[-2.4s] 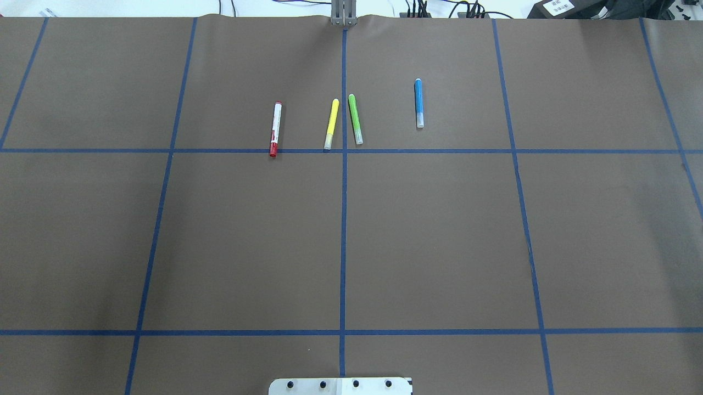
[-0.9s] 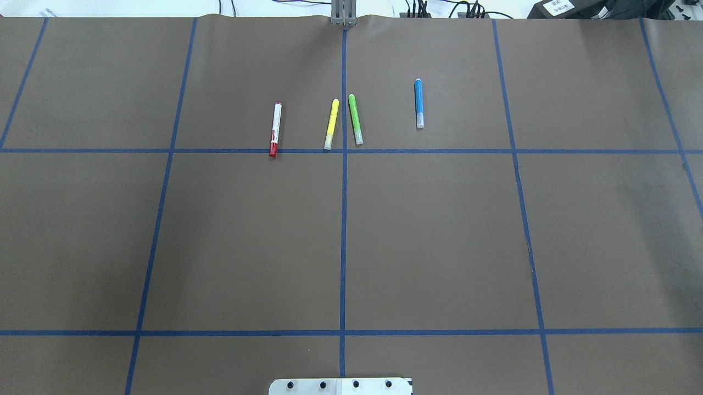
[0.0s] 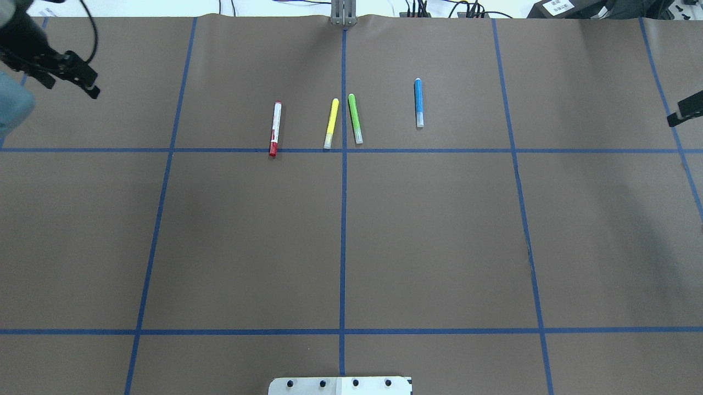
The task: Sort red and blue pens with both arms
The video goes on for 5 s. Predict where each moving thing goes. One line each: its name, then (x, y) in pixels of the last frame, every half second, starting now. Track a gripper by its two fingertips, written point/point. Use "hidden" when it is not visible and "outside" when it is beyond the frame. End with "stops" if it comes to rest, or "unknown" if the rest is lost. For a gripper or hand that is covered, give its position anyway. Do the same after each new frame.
white marker with red cap: (275, 129) (275, 129) (275, 129) (275, 129) (275, 129) (275, 129) (273, 129) (262, 122) (243, 106) (204, 81) (167, 63)
robot's left gripper: (89, 87)/(128, 96) (197, 95)/(236, 98) (242, 115)/(280, 117) (260, 137)/(292, 138) (264, 139)/(289, 139) (264, 139)/(284, 140) (265, 141)/(280, 141) (270, 139)/(276, 139) (246, 122)/(252, 122) (204, 96)/(211, 96) (168, 78)/(174, 77)
robot's right gripper: (646, 121)/(687, 121) (572, 122)/(612, 123) (517, 109)/(557, 114) (503, 105)/(543, 110) (498, 106)/(538, 112) (494, 107)/(534, 114) (493, 107)/(533, 114) (491, 106)/(531, 112) (482, 93)/(522, 98) (449, 85)/(489, 88) (421, 92)/(458, 93)

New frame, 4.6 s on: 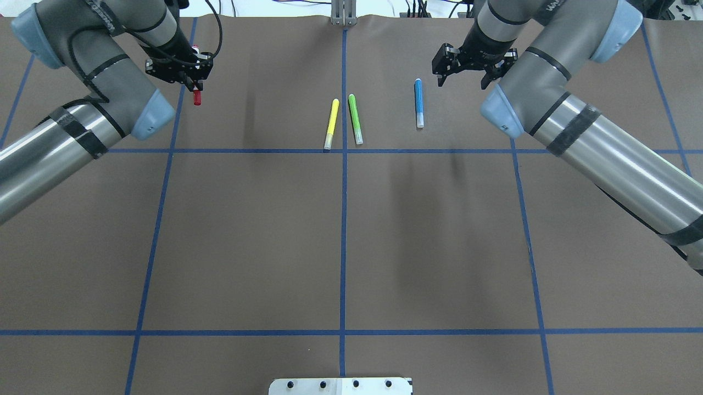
white marker with red cap: (197, 76) (166, 62) (162, 61) (156, 60) (150, 65) (146, 68) (141, 71) (134, 73) (124, 71) hidden hidden
blue pen: (418, 104) (418, 104) (418, 104) (418, 104) (419, 104) (419, 104) (420, 104) (422, 100) (446, 81) (497, 59) (549, 56)
robot's left gripper: (197, 92)/(203, 91) (165, 77)/(172, 76) (162, 76)/(168, 75) (156, 74)/(163, 73) (147, 82)/(154, 81) (141, 87)/(148, 85) (138, 88)/(145, 86) (133, 86)/(140, 85) (95, 86)/(102, 84) outside outside
robot's right gripper: (442, 85)/(482, 87) (417, 96)/(453, 97) (413, 114)/(446, 113) (414, 119)/(440, 117) (413, 122)/(437, 121) (415, 124)/(435, 122) (420, 123)/(428, 123) (420, 118)/(426, 118) (433, 94)/(440, 93) (499, 81)/(505, 79) (582, 71)/(589, 68)

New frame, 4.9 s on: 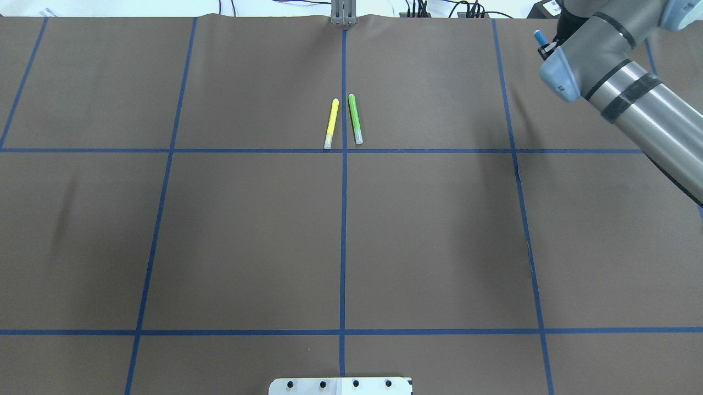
robot's right gripper: (557, 75)/(564, 72) (649, 66)/(656, 62) outside outside outside outside outside outside outside outside outside

